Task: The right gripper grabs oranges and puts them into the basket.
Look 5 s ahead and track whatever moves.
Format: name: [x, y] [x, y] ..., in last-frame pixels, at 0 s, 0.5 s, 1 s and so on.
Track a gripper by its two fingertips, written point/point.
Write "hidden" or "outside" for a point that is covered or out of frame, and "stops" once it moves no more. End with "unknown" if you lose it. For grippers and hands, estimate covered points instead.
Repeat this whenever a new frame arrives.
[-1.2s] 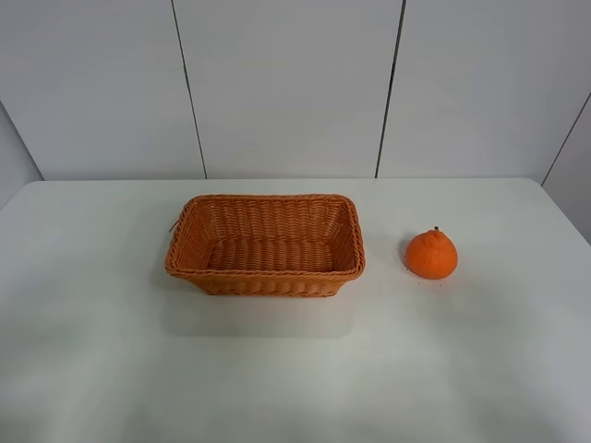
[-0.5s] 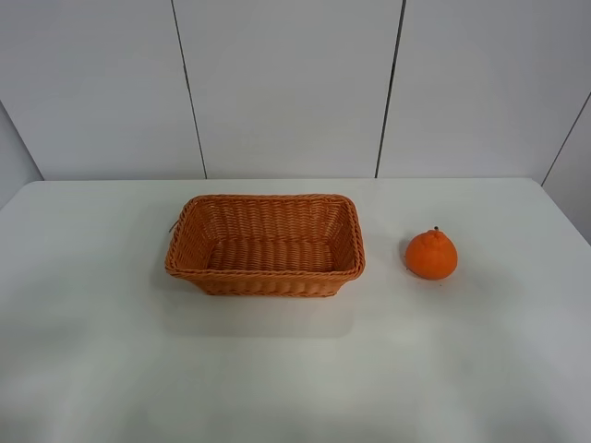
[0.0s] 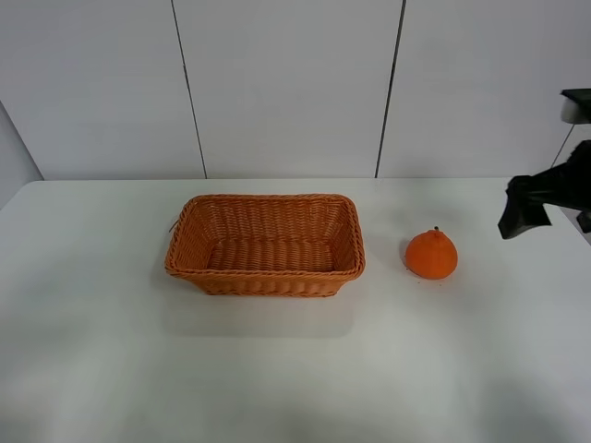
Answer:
orange with short stem: [431, 255] [431, 255] [431, 255] [432, 254] [437, 210] [436, 150] [352, 190] [272, 229] [272, 236] [270, 242] [270, 242]
black right gripper: [504, 238]/[585, 232] [434, 213]/[491, 208] [413, 247]/[466, 242] [418, 257]/[456, 248] [428, 213]/[457, 200] [426, 153]/[455, 140] [344, 193]/[368, 180] [264, 232]/[285, 219] [275, 216]/[322, 198] [329, 165]/[380, 151] [408, 158]/[463, 151]

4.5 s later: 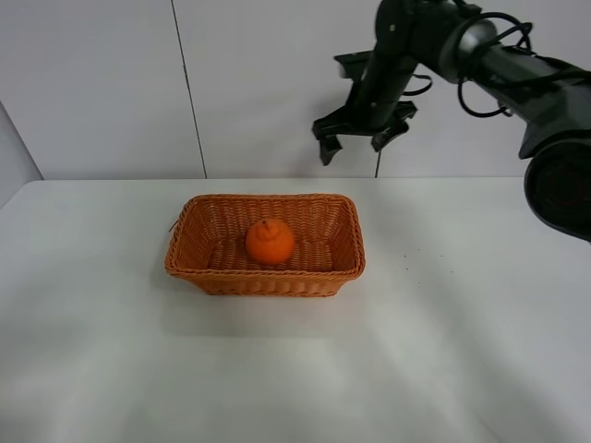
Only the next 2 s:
black right gripper: [326, 165]/[377, 151] [405, 158]/[460, 151] [460, 178]/[524, 174] [490, 210]/[563, 206] outside

